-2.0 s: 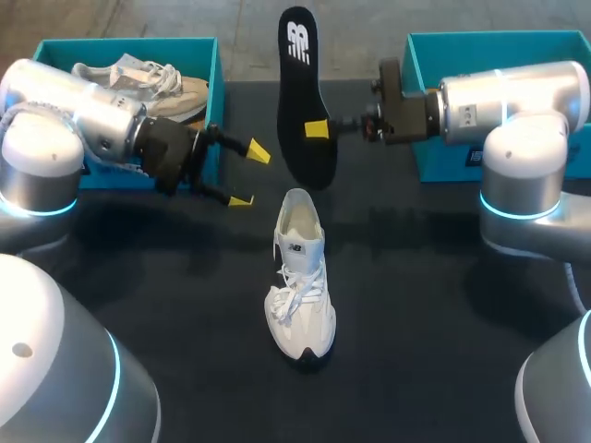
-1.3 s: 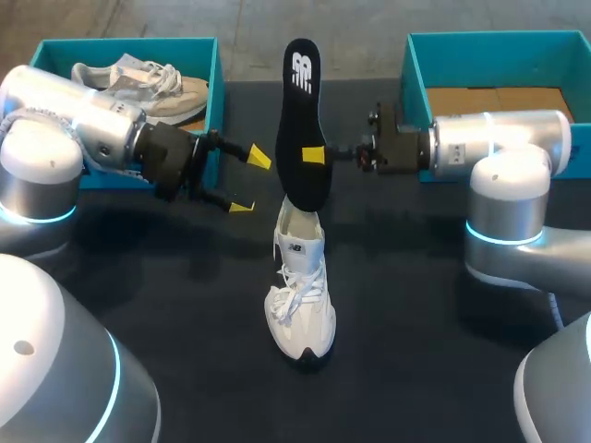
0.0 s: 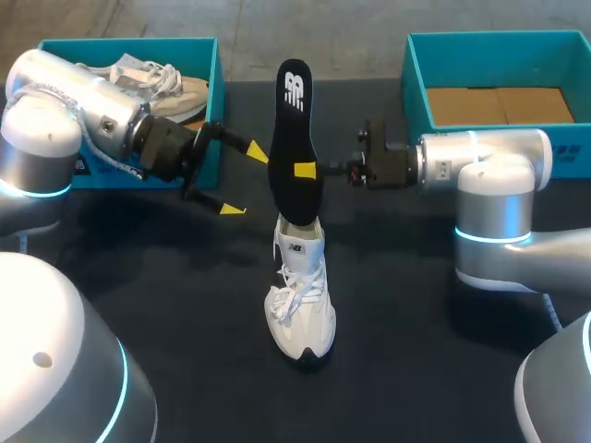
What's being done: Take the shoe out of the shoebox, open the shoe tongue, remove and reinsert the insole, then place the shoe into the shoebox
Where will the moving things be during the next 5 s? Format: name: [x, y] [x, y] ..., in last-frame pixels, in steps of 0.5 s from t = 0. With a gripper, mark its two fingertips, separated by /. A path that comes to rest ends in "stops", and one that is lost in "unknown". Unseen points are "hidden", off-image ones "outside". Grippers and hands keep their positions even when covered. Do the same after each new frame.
black insole: [295, 146] [296, 145] [295, 145] [294, 154] [292, 159] [291, 164] [291, 170] [292, 176] [293, 181] [293, 186] [294, 190]
robot's left gripper: [265, 164]/[245, 208] [254, 166]/[232, 211] [254, 166]/[232, 211] [255, 165]/[233, 210] [257, 168]/[235, 213] [252, 167]/[231, 211] [251, 165]/[231, 210] [258, 158]/[234, 201] [273, 154]/[245, 195] [282, 151]/[251, 190] [281, 152]/[250, 191]
robot's right gripper: [295, 170]/[295, 170] [295, 171]/[295, 171] [295, 171]/[295, 170] [294, 178]/[294, 178] [292, 183]/[292, 182] [291, 187]/[291, 186] [291, 191]/[291, 191] [292, 196]/[293, 195] [292, 201]/[292, 200] [293, 205]/[293, 205] [293, 213]/[293, 212]

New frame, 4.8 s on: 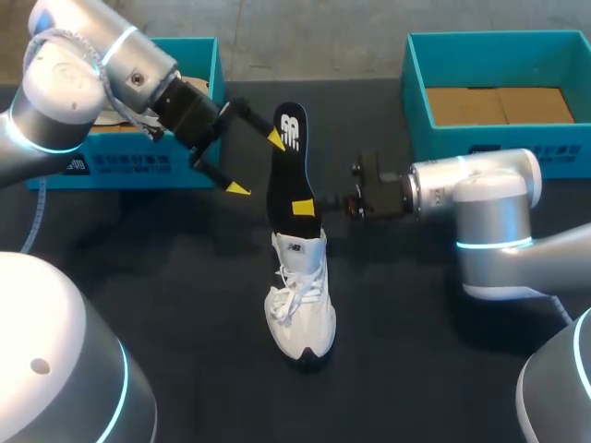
black insole: [294, 188] [294, 192] [294, 197] [292, 199] [294, 204] [295, 201] [294, 201] [293, 207] [292, 214] [296, 213] [297, 211]
robot's left gripper: [282, 151]/[251, 190] [279, 154]/[248, 193] [277, 156]/[246, 196] [275, 157]/[244, 198] [274, 158]/[243, 198] [274, 162]/[243, 202] [274, 165]/[242, 205] [269, 161]/[236, 198] [275, 152]/[239, 186] stops
robot's right gripper: [293, 209]/[293, 208] [293, 217]/[293, 216] [294, 220]/[294, 220] [293, 223]/[293, 222] [293, 228]/[293, 228] [291, 222]/[291, 218] [287, 217]/[287, 215] [287, 221]/[287, 221] [286, 230]/[286, 230] [281, 227]/[281, 224] [283, 214]/[283, 213]

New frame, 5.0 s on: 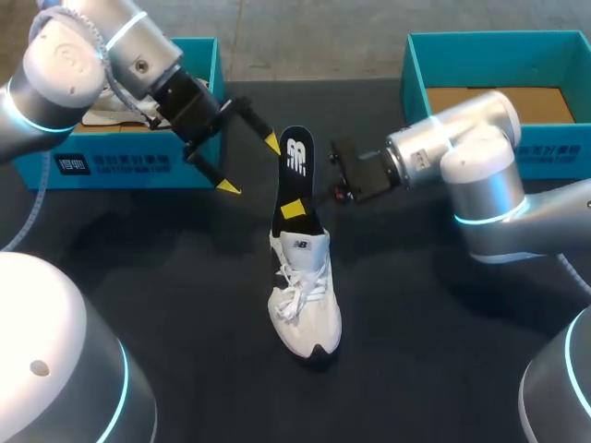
black insole: [297, 211] [297, 219] [297, 227] [299, 231] [299, 229] [299, 237] [299, 242] [299, 246] [299, 251] [299, 255] [299, 257]
robot's left gripper: [277, 155]/[241, 190] [273, 163]/[240, 198] [276, 175]/[243, 211] [278, 180]/[245, 216] [278, 180]/[244, 215] [282, 180]/[249, 215] [285, 181]/[251, 216] [282, 181]/[249, 216] [279, 181]/[246, 216] [281, 183]/[248, 217] [284, 186]/[249, 220]
robot's right gripper: [283, 214]/[283, 213] [283, 220]/[283, 220] [282, 231]/[282, 231] [280, 230]/[281, 228] [286, 218]/[287, 216] [287, 222]/[287, 222] [285, 233]/[285, 233] [279, 224]/[281, 221] [286, 224]/[288, 222] [287, 233]/[287, 232] [287, 240]/[288, 240]

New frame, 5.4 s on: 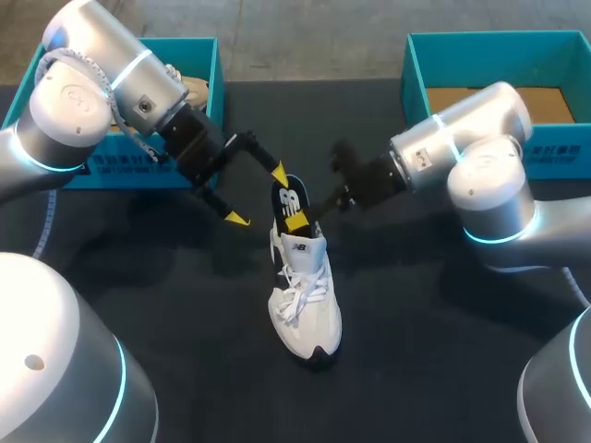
black insole: [300, 256] [300, 263] [300, 268] [300, 270] [301, 270] [301, 276] stops
robot's left gripper: [284, 187]/[250, 221] [282, 187]/[247, 221] [280, 187]/[246, 221] [281, 188]/[247, 222] [278, 189]/[243, 223] [277, 189]/[243, 224] [277, 190]/[243, 224] [276, 191]/[241, 225] [271, 190]/[236, 224] [254, 178]/[220, 213] [242, 172]/[208, 207]
robot's right gripper: [288, 226]/[291, 224] [291, 223]/[292, 223] [291, 241]/[292, 241] [287, 233]/[291, 232] [292, 223]/[295, 222] [292, 232]/[293, 231] [289, 235]/[292, 234] [285, 224]/[290, 221] [285, 206]/[290, 202] [284, 202]/[290, 198] [288, 167]/[296, 164]

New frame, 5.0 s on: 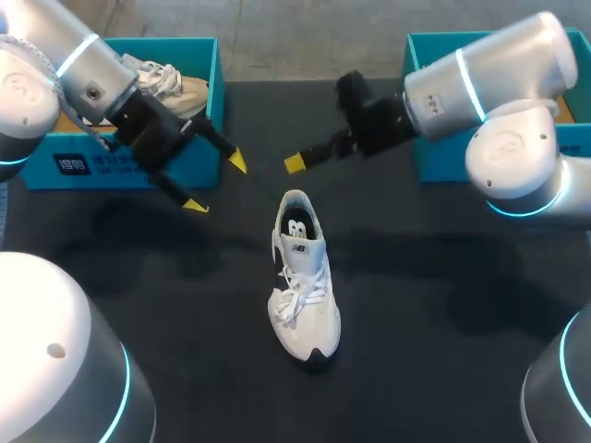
robot's left gripper: [242, 172]/[208, 207] [218, 156]/[185, 193] [178, 133]/[147, 171] [163, 116]/[132, 156] [159, 107]/[128, 147] [152, 94]/[122, 135] stops
robot's right gripper: [288, 167]/[296, 164] [309, 172]/[309, 172] [307, 167]/[307, 167] [302, 185]/[302, 185] [289, 206]/[289, 206] [295, 226]/[295, 226] [303, 241]/[303, 241] [303, 250]/[303, 250] [300, 230]/[300, 230] [299, 239]/[299, 239] [300, 223]/[300, 223]

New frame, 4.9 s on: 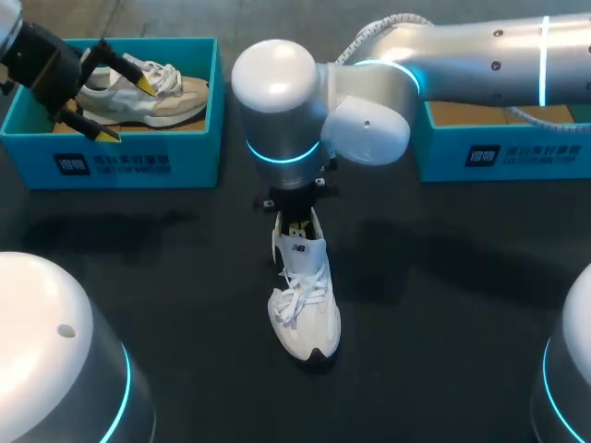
robot's right gripper: [299, 225]/[299, 225] [299, 227]/[299, 227] [298, 232]/[298, 232] [298, 236]/[298, 236] [303, 239]/[303, 239] [290, 250]/[315, 248] [279, 253]/[327, 249] [276, 253]/[326, 248] [274, 252]/[326, 248] [272, 259]/[326, 256] [289, 268]/[310, 267]

